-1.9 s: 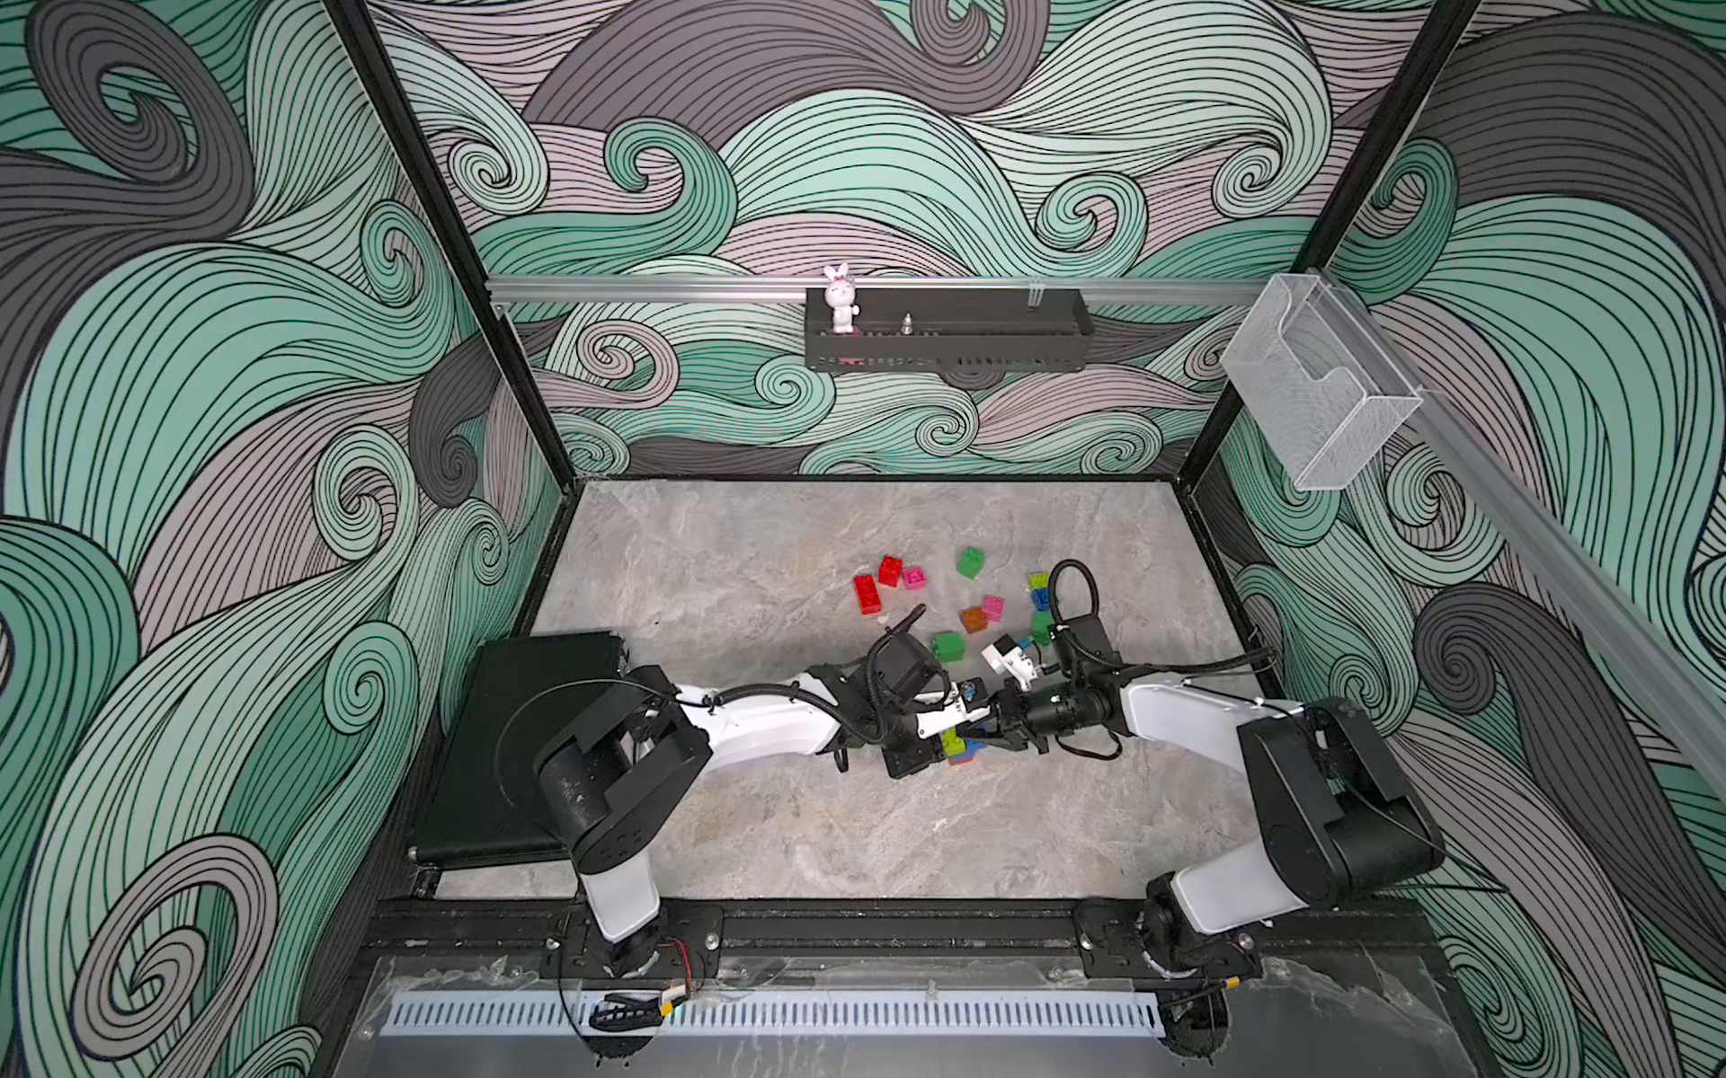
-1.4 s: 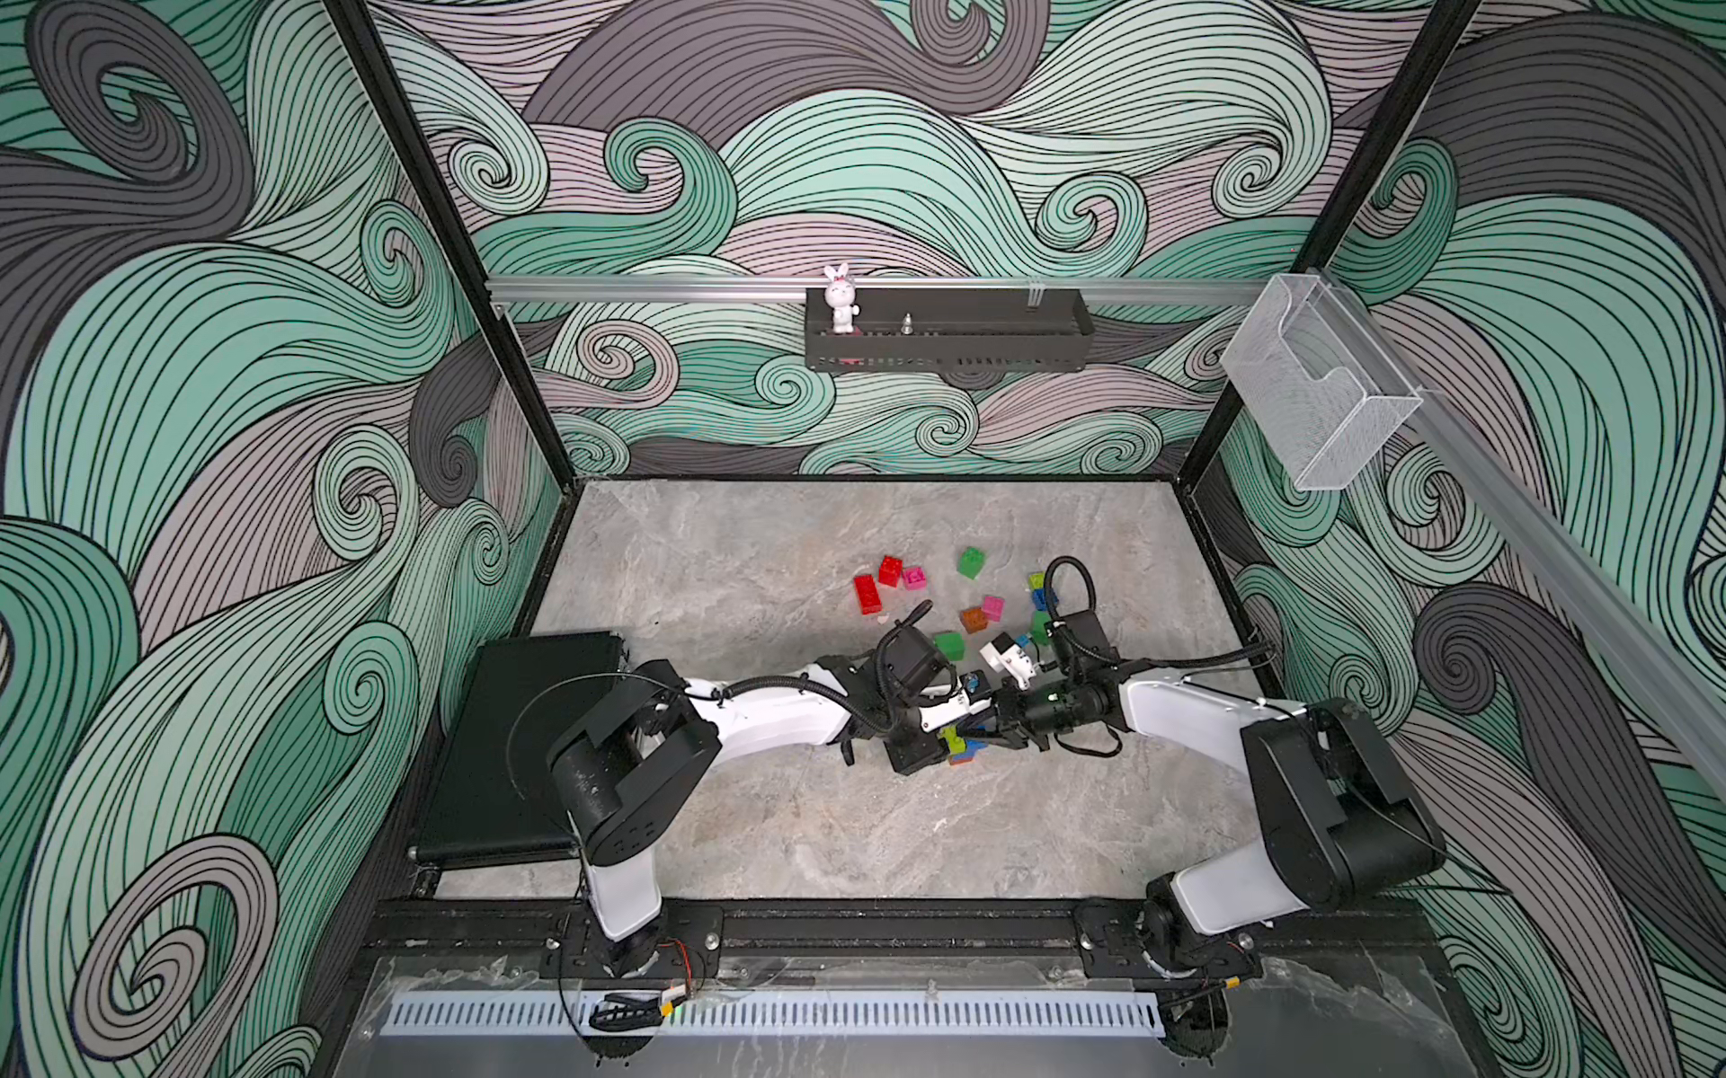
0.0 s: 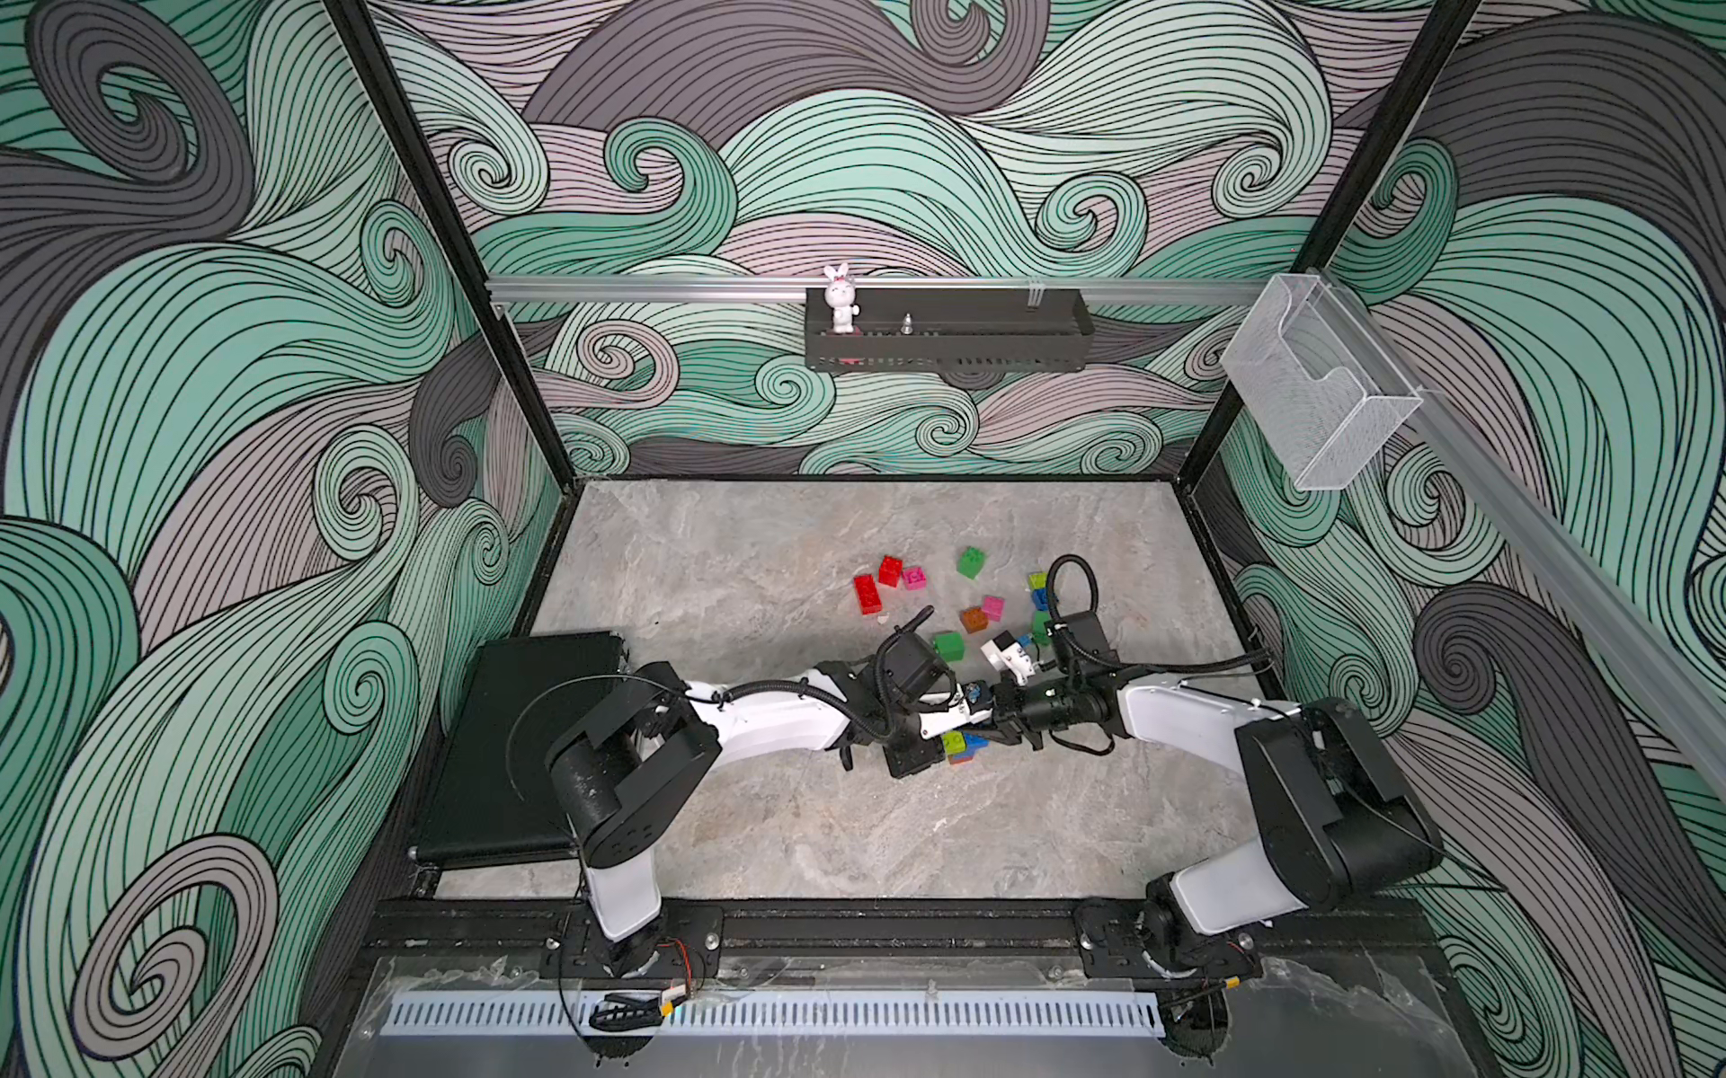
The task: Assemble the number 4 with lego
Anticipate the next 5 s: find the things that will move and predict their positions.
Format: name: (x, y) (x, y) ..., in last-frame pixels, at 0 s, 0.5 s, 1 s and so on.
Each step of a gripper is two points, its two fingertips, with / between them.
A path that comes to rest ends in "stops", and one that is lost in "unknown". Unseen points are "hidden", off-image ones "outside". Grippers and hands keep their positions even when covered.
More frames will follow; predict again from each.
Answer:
green lego brick: (1041, 628) (1041, 628) (1041, 628) hidden hidden (1041, 628) hidden hidden (922, 655) stops
robot's left gripper: (932, 736)/(939, 756) (931, 736)/(938, 757) (925, 731)/(936, 762) (929, 723)/(942, 759) (920, 706)/(938, 747) (785, 603)/(852, 625) (773, 612)/(841, 626) (803, 622)/(867, 640) (875, 615)/(920, 626) (901, 642)/(925, 643) (902, 645)/(915, 643)
robot's right gripper: (952, 725)/(953, 726) (951, 727)/(952, 728) (950, 724)/(951, 725) (950, 715)/(955, 720) (975, 662)/(1006, 676) (1029, 626)/(1080, 638) (1022, 642)/(1057, 644) (1007, 655)/(1027, 651) (939, 665)/(951, 647) (909, 670)/(918, 647) (903, 665)/(913, 639)

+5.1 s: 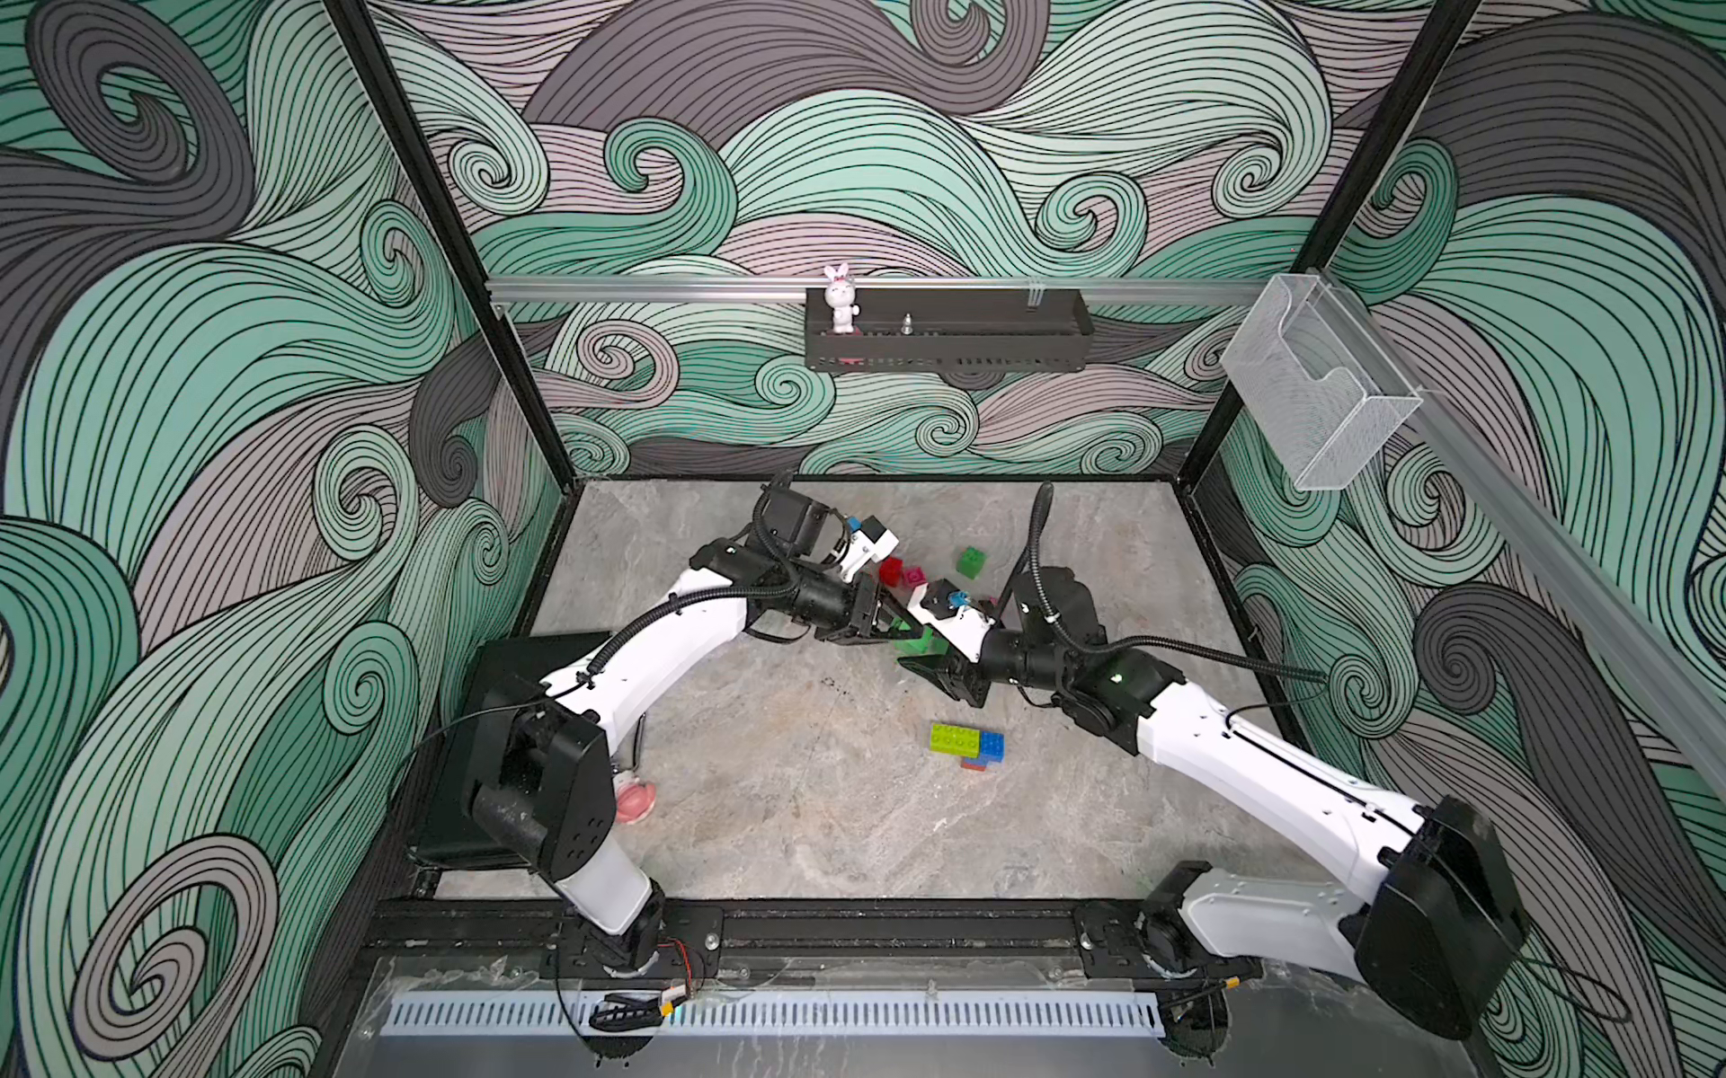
green lego brick: (922, 644) (925, 596) (925, 585) (922, 585) (967, 678) (998, 749) (987, 736) stops
robot's left gripper: (907, 636)/(918, 632) (918, 601)/(924, 593) (921, 593)/(927, 584) (915, 595)/(926, 577) (818, 620)/(872, 608) (789, 639)/(849, 631) stops
robot's right gripper: (900, 661)/(914, 627) (914, 617)/(929, 582) (911, 603)/(920, 575) (909, 595)/(919, 573) (971, 692)/(990, 690) (990, 754)/(1014, 753) (973, 734)/(998, 735) stops

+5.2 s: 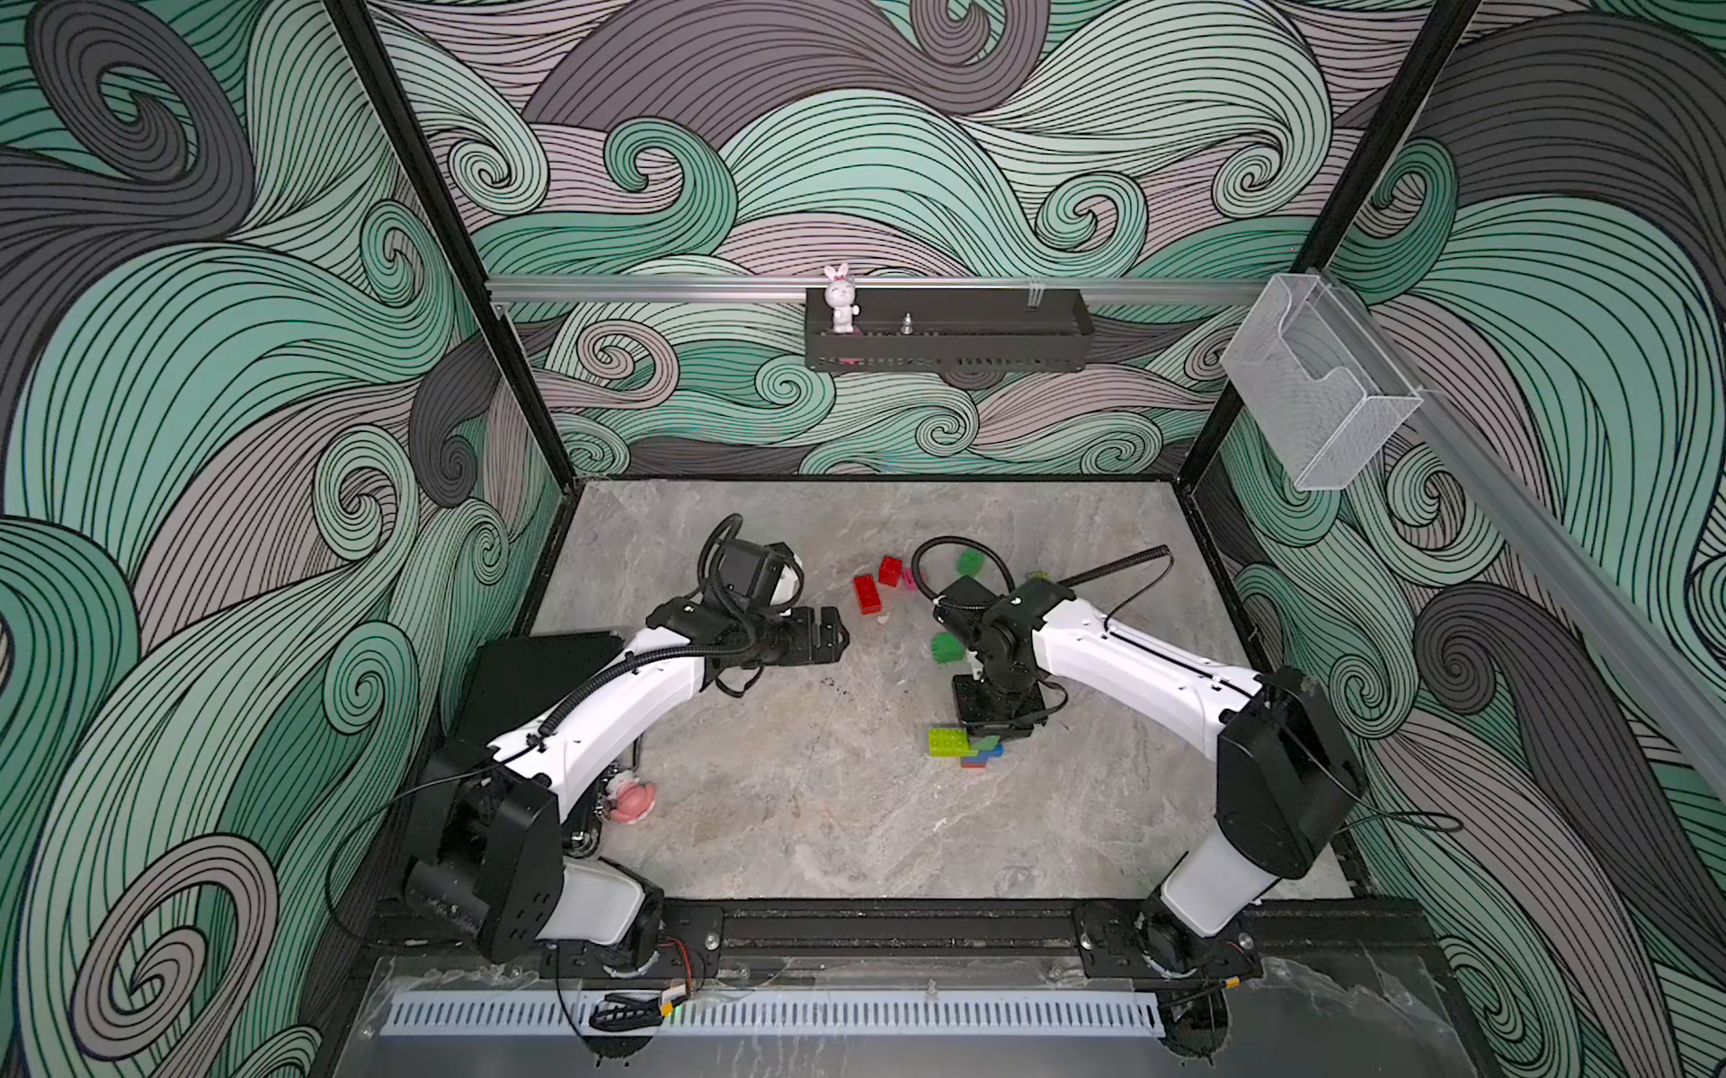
lime and blue lego assembly: (963, 744) (963, 744) (963, 744) (961, 744) (936, 720) stops
green lego brick: (984, 741) (984, 741) (982, 741) (975, 737) (950, 712) (944, 704) stops
robot's left gripper: (790, 646)/(849, 641) (888, 722)/(924, 729) (902, 733)/(926, 738) (846, 682)/(885, 685) (760, 654)/(825, 650) (762, 657)/(826, 653) (781, 664)/(842, 662) (836, 700)/(891, 727) (847, 711)/(900, 748) stops
robot's right gripper: (973, 741)/(997, 741) (970, 742)/(994, 741) (971, 744)/(995, 742) (968, 743)/(992, 739) (936, 711)/(960, 709) (929, 706)/(960, 703) (917, 678)/(979, 677) (1027, 601)/(1091, 613) (980, 609)/(1025, 616) (983, 601)/(1021, 608) (986, 597)/(1017, 604)

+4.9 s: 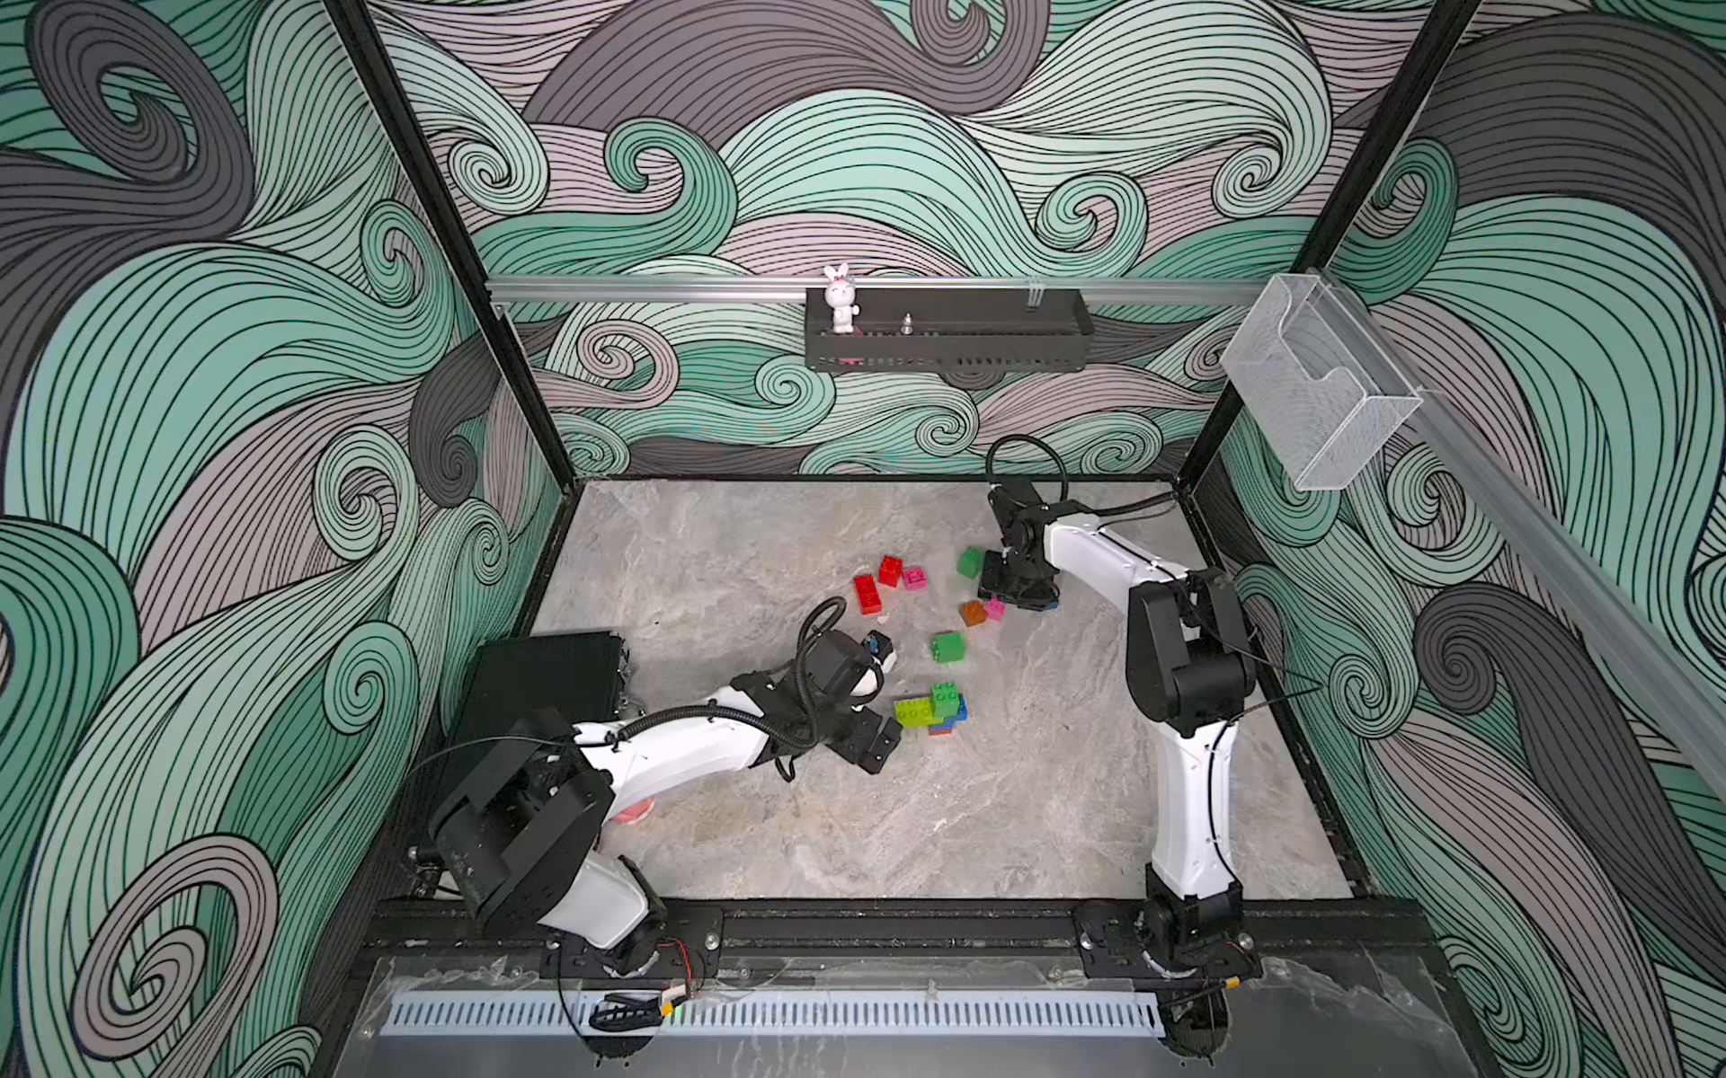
robot's left gripper: (843, 705)/(897, 741) (841, 703)/(895, 739) (840, 701)/(895, 736) (797, 665)/(861, 685) (782, 681)/(846, 689) (800, 697)/(862, 706) stops
robot's right gripper: (986, 596)/(1019, 603) (983, 604)/(1009, 608) (987, 606)/(1007, 608) (974, 621)/(996, 620) (954, 694)/(977, 691) (940, 692)/(963, 690) stops

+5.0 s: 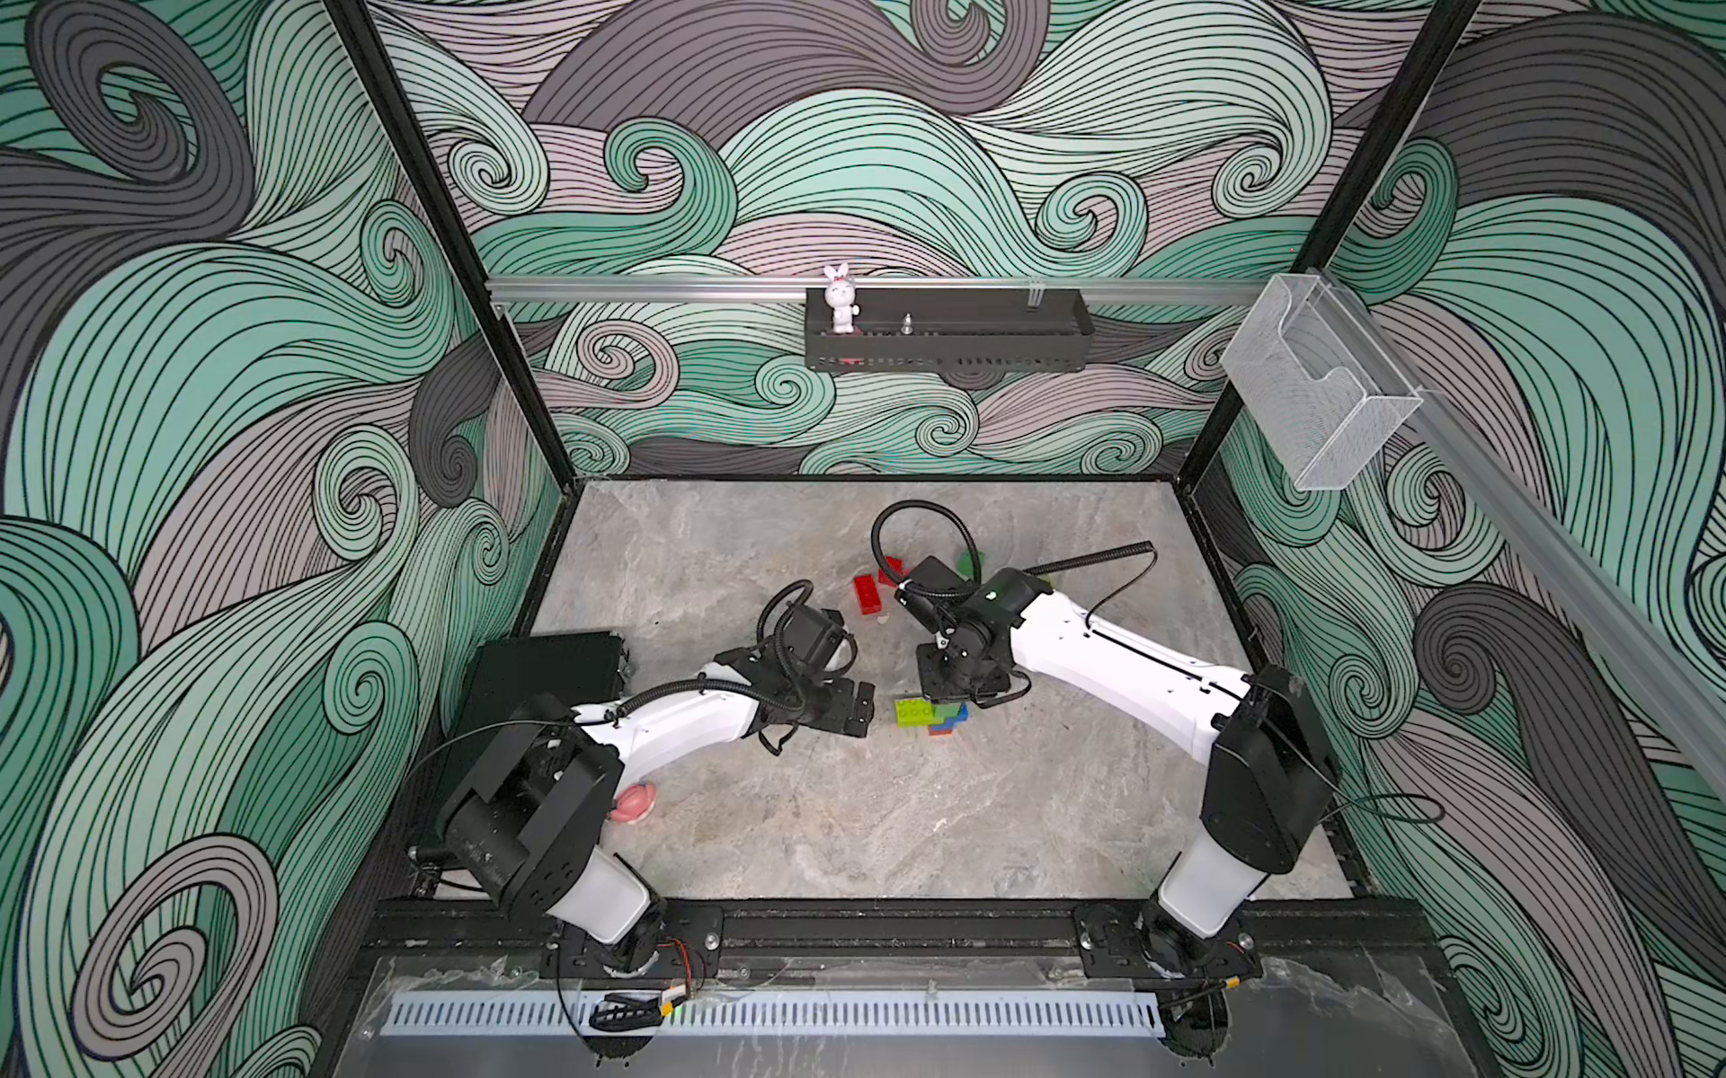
small red lego brick: (890, 569) (890, 569) hidden hidden hidden hidden hidden hidden (828, 695) stops
long red lego brick: (866, 593) (866, 593) (866, 593) (866, 593) (866, 593) (866, 593) hidden hidden (809, 631) stops
robot's left gripper: (812, 703)/(872, 714) (813, 702)/(873, 713) (820, 671)/(881, 682) (868, 562)/(906, 574) (878, 555)/(909, 568) (886, 560)/(902, 567) (834, 639)/(851, 646) (821, 681)/(842, 692) (805, 676)/(859, 703) (811, 689)/(850, 713) (814, 691)/(843, 710)
robot's right gripper: (937, 693)/(962, 690) (936, 700)/(967, 697) (921, 671)/(989, 665) (1001, 650)/(1074, 653) (1019, 648)/(1093, 651) (1020, 650)/(1094, 652) (1008, 652)/(1081, 653) (993, 657)/(1065, 654) (990, 659)/(1061, 655) stops

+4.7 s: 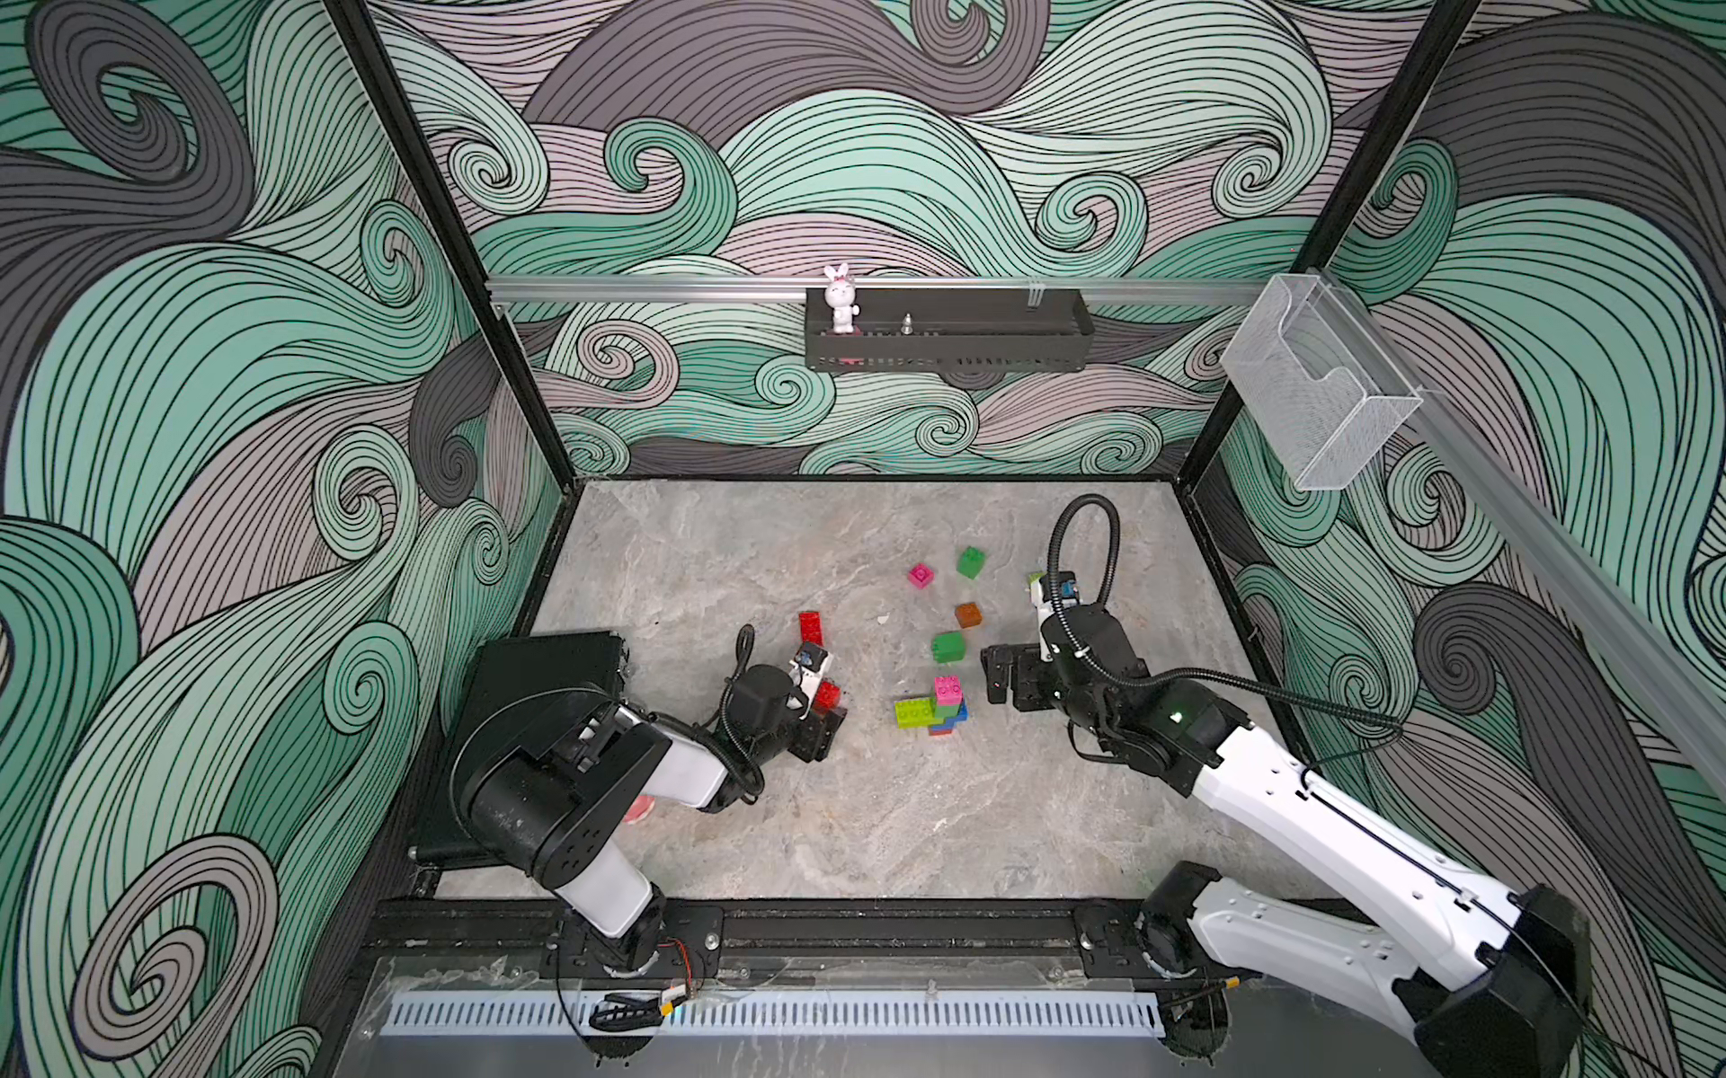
lime and blue lego assembly: (930, 714) (930, 714) (930, 714) (929, 714) (929, 715) (932, 717) (929, 715) (905, 693) stops
pink lego brick: (947, 690) (947, 690) (947, 690) (947, 690) (947, 690) (947, 690) (940, 686) (913, 661) stops
small red lego brick: (825, 695) (828, 695) (828, 693) (834, 679) (841, 657) (832, 655) (826, 648) (837, 646) (855, 658) (863, 667) (863, 671)
robot's left gripper: (807, 691)/(845, 715) (815, 690)/(844, 709) (821, 690)/(842, 703) (826, 681)/(842, 690) (844, 662)/(860, 671) (824, 662)/(842, 668) (820, 657)/(838, 662) (832, 643)/(849, 649) (853, 661)/(868, 671) (863, 672)/(876, 686) (864, 669)/(877, 683)
robot's right gripper: (983, 654)/(1053, 648) (982, 652)/(1052, 646) (981, 652)/(1050, 647) (944, 710)/(998, 691) (922, 699)/(960, 680) (929, 700)/(955, 684) (928, 697)/(946, 685) (895, 666)/(913, 654) stops

